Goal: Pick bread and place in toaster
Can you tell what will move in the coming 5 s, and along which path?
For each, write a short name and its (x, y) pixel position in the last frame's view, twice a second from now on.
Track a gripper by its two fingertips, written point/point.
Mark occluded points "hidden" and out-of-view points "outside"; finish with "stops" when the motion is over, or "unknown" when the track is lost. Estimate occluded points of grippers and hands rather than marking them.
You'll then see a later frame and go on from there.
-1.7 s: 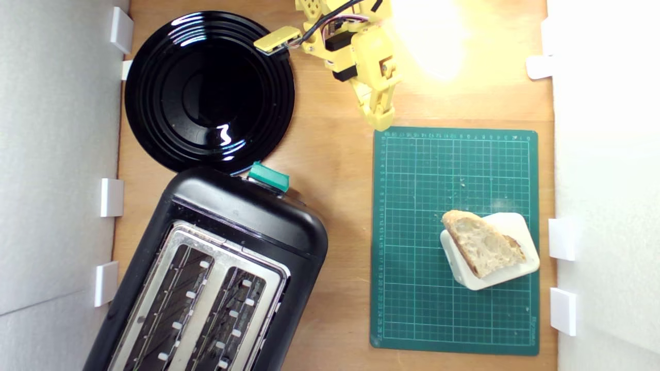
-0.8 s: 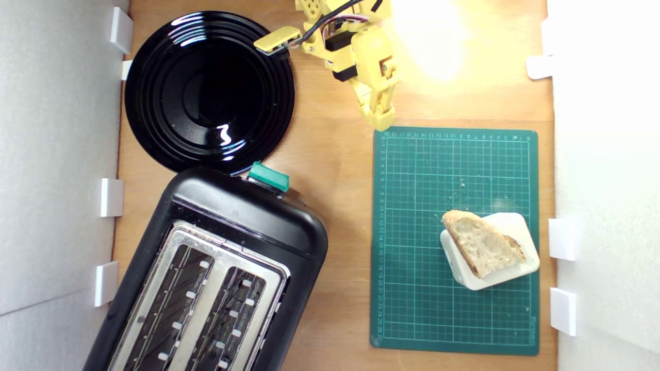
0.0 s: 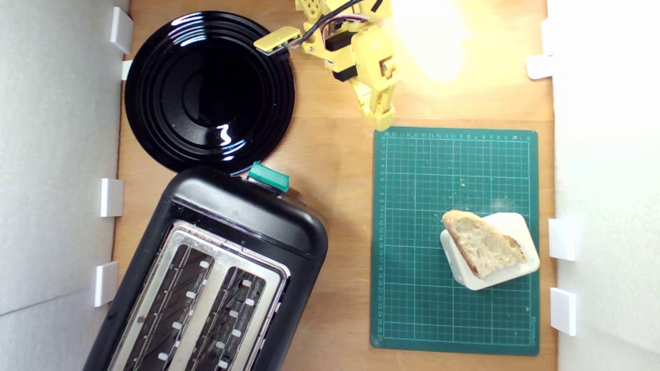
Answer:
yellow robot gripper: (374, 125)/(382, 129) (372, 127)/(379, 131) (370, 129)/(377, 133) (378, 142)/(386, 146) (390, 154)/(400, 158) (410, 156)/(421, 160) (422, 162)/(436, 167) (419, 176)/(439, 184) (423, 184)/(452, 196) (429, 196)/(462, 210) (435, 207)/(468, 222)

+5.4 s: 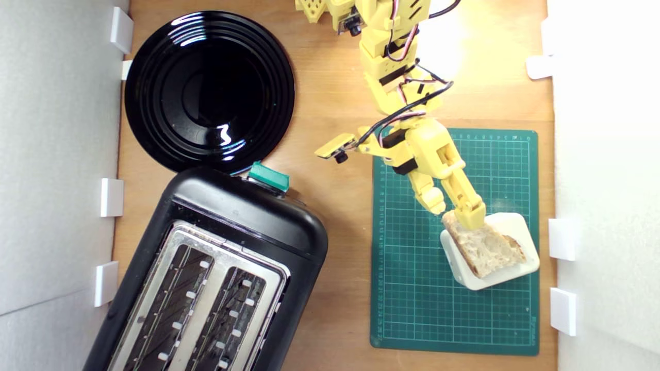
slice of bread: (483, 244) (483, 244) (483, 244) (484, 246) (485, 248) (489, 250) (504, 257) (497, 251) (452, 248) (380, 237) (315, 230)
yellow robot gripper: (439, 212)/(472, 228) (443, 216)/(480, 231) (446, 219)/(485, 234) (450, 222)/(483, 235) (454, 224)/(480, 234) (458, 226)/(480, 235) (467, 231)/(497, 243) (456, 223)/(489, 228) (415, 214)/(451, 219) (355, 201)/(393, 212) (296, 190)/(338, 206)

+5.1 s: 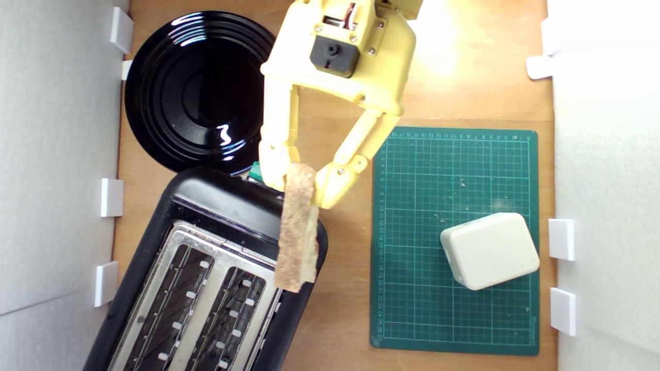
slice of bread: (298, 228) (220, 211) (204, 213) (189, 215) (184, 216) (185, 220) (183, 232) (181, 242) (179, 253) (177, 261) (175, 270)
yellow robot gripper: (280, 188)/(324, 205) (211, 170)/(252, 194) (197, 173)/(236, 197) (183, 175)/(220, 201) (178, 178)/(214, 203) (178, 182)/(215, 207) (177, 195)/(212, 218) (177, 204)/(211, 227) (176, 213)/(209, 236) (173, 223)/(206, 246) (170, 233)/(202, 255)

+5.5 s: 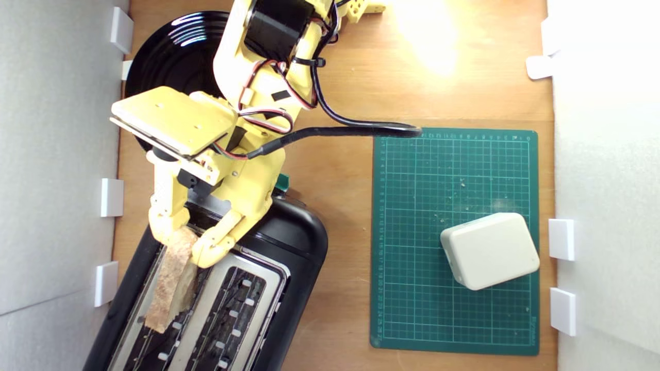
slice of bread: (173, 279) (173, 284) (182, 291) stops
yellow robot gripper: (167, 242)/(199, 265) (166, 246)/(196, 269) (166, 247)/(202, 272) (187, 227)/(236, 258) (338, 206)/(384, 220) (412, 174)/(435, 180) (406, 151)/(421, 156) (387, 131)/(398, 136) (375, 123)/(383, 128) (371, 123)/(379, 127) (369, 122)/(378, 126)

